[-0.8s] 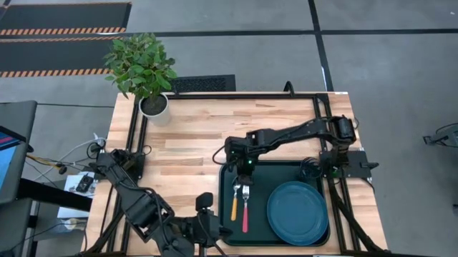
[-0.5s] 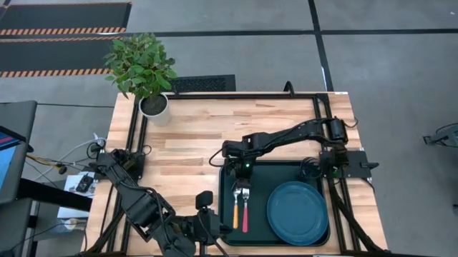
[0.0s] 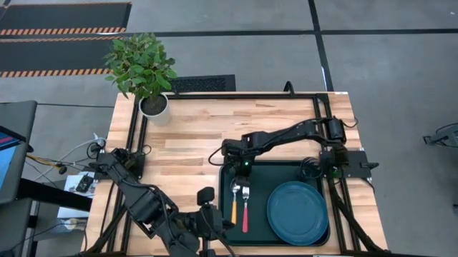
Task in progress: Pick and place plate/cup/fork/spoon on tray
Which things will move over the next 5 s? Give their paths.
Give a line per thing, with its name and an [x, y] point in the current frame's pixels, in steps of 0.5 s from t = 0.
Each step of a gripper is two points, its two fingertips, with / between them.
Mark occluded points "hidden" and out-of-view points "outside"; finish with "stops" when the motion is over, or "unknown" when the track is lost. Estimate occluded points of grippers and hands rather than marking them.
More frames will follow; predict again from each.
robot's left gripper: [234, 226]/[234, 226] [234, 224]/[234, 224] [234, 223]/[234, 223] [234, 208]/[234, 208] [237, 211]/[237, 211] [197, 164]/[197, 164] [143, 171]/[143, 171] [117, 173]/[117, 173] [150, 191]/[150, 191] [171, 177]/[171, 177] [172, 175]/[172, 175]
robot's right gripper: [238, 185]/[238, 183] [236, 185]/[236, 183] [236, 187]/[237, 181] [244, 176]/[245, 170] [302, 154]/[298, 143] [328, 148]/[322, 140] [323, 156]/[316, 150] [309, 158]/[302, 152] [291, 160]/[288, 153] [287, 164]/[285, 158] [286, 165]/[285, 158]

